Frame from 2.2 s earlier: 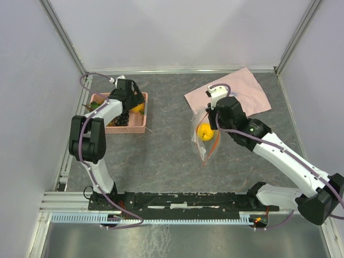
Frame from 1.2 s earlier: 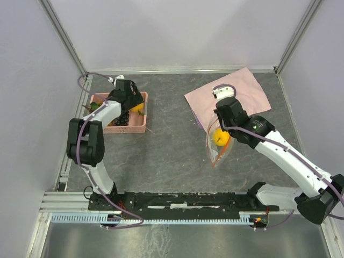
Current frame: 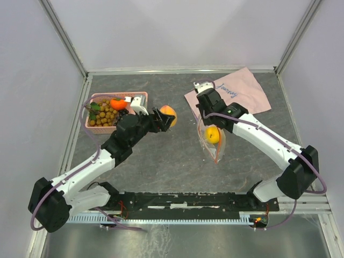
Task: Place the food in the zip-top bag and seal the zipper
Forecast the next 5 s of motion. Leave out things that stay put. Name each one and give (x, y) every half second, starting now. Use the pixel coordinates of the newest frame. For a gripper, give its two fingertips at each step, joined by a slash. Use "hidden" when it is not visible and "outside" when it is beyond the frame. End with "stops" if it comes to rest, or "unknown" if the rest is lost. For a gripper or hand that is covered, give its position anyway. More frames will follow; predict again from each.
clear zip-top bag with orange zipper: (211, 138) (208, 136) (208, 136) (208, 136) (206, 136) (204, 136) (205, 134) (204, 132) (202, 131) (201, 130) (200, 128)
yellow apple: (213, 135) (210, 136) (210, 136) (210, 136) (208, 135) (205, 135) (206, 133) (208, 131) (207, 130) (205, 130) (202, 130)
yellow-orange peach: (168, 116) (180, 123) (184, 124) (185, 124) (188, 121) (191, 118) (194, 123) (196, 131) (198, 133) (200, 131) (201, 130)
robot's left gripper: (161, 115)/(173, 116) (178, 121)/(188, 126) (180, 120)/(190, 127) (182, 121)/(192, 127) (187, 118)/(196, 124) (188, 114)/(197, 120) (190, 119)/(201, 124) (190, 133)/(201, 138) (188, 132)/(203, 137) (180, 131)/(195, 135) (181, 132)/(192, 134)

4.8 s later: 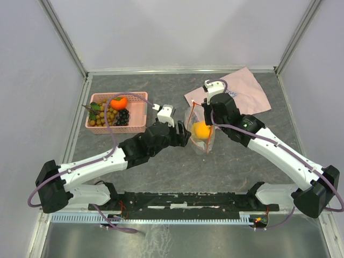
clear zip-top bag with orange zipper: (200, 129) (198, 128) (194, 128) (198, 128) (206, 128) (208, 131) (208, 132) (208, 132) (208, 133) (209, 131) (207, 129)
yellow apple: (203, 131) (194, 132) (183, 135) (191, 132) (209, 127) (211, 130) (208, 131) (209, 131) (210, 131) (211, 128) (207, 126)
yellow-orange peach: (202, 130) (198, 131) (194, 132) (198, 134) (207, 136) (207, 141) (205, 143) (206, 143) (209, 143) (210, 141) (207, 140)
robot's left gripper: (177, 130)/(190, 133) (192, 127)/(192, 127) (190, 117)/(190, 117) (193, 123)/(193, 123) (191, 126)/(191, 126) (195, 125)/(195, 125) (196, 129)/(196, 129) (194, 131)/(194, 131) (194, 132)/(194, 132) (193, 132)/(193, 132) (186, 128)/(195, 132)
robot's right gripper: (205, 112)/(205, 112) (207, 111)/(207, 111) (215, 111)/(215, 111) (206, 117)/(211, 115) (212, 113)/(212, 113) (215, 108)/(215, 108) (213, 113)/(213, 113) (212, 109)/(213, 109) (219, 117)/(220, 117) (222, 110)/(222, 110) (214, 109)/(214, 109)

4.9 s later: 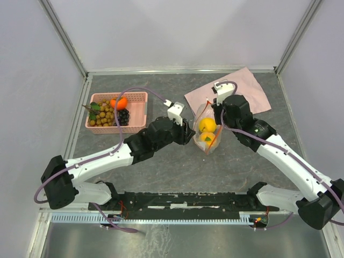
clear zip-top bag with orange zipper: (207, 129) (208, 130) (209, 132) (214, 134) stops
yellow apple: (207, 126) (207, 128) (208, 131) (213, 133) stops
yellow-orange peach: (207, 140) (207, 141) (209, 143) (214, 145) stops
orange persimmon: (119, 103) hidden hidden hidden (119, 103) hidden hidden (119, 103) (120, 103) (123, 103) (128, 104)
robot's left gripper: (189, 129)/(195, 132) (162, 114)/(179, 116) (124, 111)/(140, 105) (115, 112)/(126, 101) (116, 114)/(121, 100) (118, 113)/(122, 100) (118, 108)/(120, 101) (115, 109)/(119, 99) (109, 102)/(118, 93) (117, 106)/(126, 98) (123, 106)/(132, 99)
robot's right gripper: (215, 109)/(215, 109) (212, 110)/(212, 110) (219, 112)/(219, 112) (222, 112)/(222, 112) (223, 112)/(223, 112) (223, 112)/(223, 112) (222, 112)/(222, 112) stops

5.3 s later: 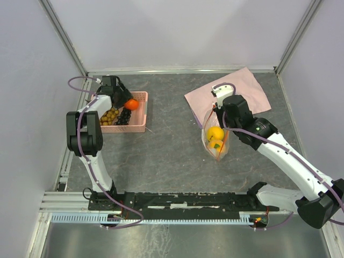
clear zip-top bag with orange zipper: (216, 134) (216, 134) (215, 134) (215, 135) (213, 135) (211, 137) (209, 137) (207, 137) (206, 137) (206, 138) (203, 135)
yellow-orange peach: (216, 146) (216, 146) (216, 146) (215, 147) (214, 147) (213, 148) (212, 149) (211, 150) (210, 150) (209, 149) (205, 147)
orange persimmon: (131, 104) (132, 105) (135, 106) (146, 107) (164, 111) (184, 123) (195, 129) (195, 132) (196, 131) (198, 128) hidden
robot's left gripper: (123, 105)/(132, 98) (127, 108)/(136, 101) (130, 107)/(138, 101) (141, 105)/(150, 101) (157, 110)/(167, 106) (180, 120)/(189, 119) (193, 128)/(204, 129) (190, 128)/(201, 128) (189, 128)/(201, 128) (191, 126)/(202, 125) (179, 125)/(191, 124)
robot's right gripper: (221, 114)/(221, 114) (221, 114)/(221, 114) (220, 114)/(220, 114) (220, 114)/(220, 114) (218, 115)/(218, 115) (210, 117)/(210, 117) (205, 116)/(205, 116) (208, 117)/(208, 117) (212, 119)/(212, 119) (204, 122)/(204, 122) (210, 118)/(210, 118)

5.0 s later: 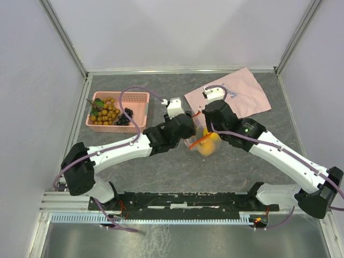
clear zip-top bag with orange zipper: (203, 135) (200, 134) (204, 137) (203, 138) (202, 138) (202, 137) (202, 136) (202, 135) (202, 136) (201, 136) (196, 138)
yellow apple: (211, 135) (203, 135) (208, 137) (208, 138) (208, 139) (208, 138) (208, 137) (209, 137) (208, 138) (208, 139) (195, 144)
yellow-orange peach: (206, 147) (201, 148) (207, 149) (207, 150) (206, 150) (204, 149) (203, 148) (202, 148) (204, 149) (205, 150) (197, 153)
orange persimmon: hidden (191, 126) (195, 129) (197, 131) (198, 133) (199, 133) (200, 131) (201, 134) (200, 135) (199, 134) (191, 138)
robot's left gripper: (181, 125)/(193, 124) (183, 122)/(195, 121) (189, 126)/(200, 126) (183, 123)/(195, 122) (191, 127)/(202, 127) (191, 125)/(202, 124) (194, 119)/(204, 116) (193, 120)/(206, 117) (189, 124)/(202, 122) (177, 140)/(187, 138) (188, 143)/(188, 143)

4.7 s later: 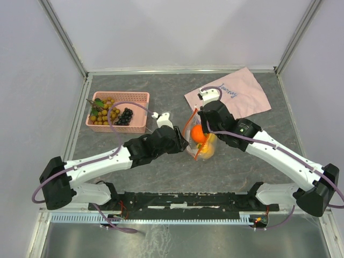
clear zip-top bag with orange zipper: (200, 136) (194, 139) (195, 137) (198, 135) stops
yellow apple: (208, 139) (186, 147) (190, 144) (198, 138) (199, 139) (203, 137) stops
yellow-orange peach: (205, 150) (193, 156) (193, 154) (196, 151) (198, 152) (203, 150) stops
orange persimmon: (199, 134) (186, 140) (188, 135) (193, 127) (194, 127) (197, 126) (198, 126) (197, 127) stops
robot's left gripper: (182, 143)/(187, 143) (190, 135)/(190, 135) (190, 130)/(190, 130) (188, 129)/(188, 129) (187, 130)/(187, 130) (186, 131)/(188, 131) (172, 121)/(186, 120) (129, 106)/(145, 99) (94, 101)/(109, 93) (78, 97)/(92, 89) (88, 104)/(96, 98)
robot's right gripper: (203, 120)/(203, 120) (212, 116)/(212, 116) (209, 118)/(209, 118) (210, 116)/(210, 116) (213, 115)/(213, 115) (213, 113)/(213, 113) (211, 112)/(211, 112) (210, 113)/(210, 113) (207, 114)/(207, 114) stops

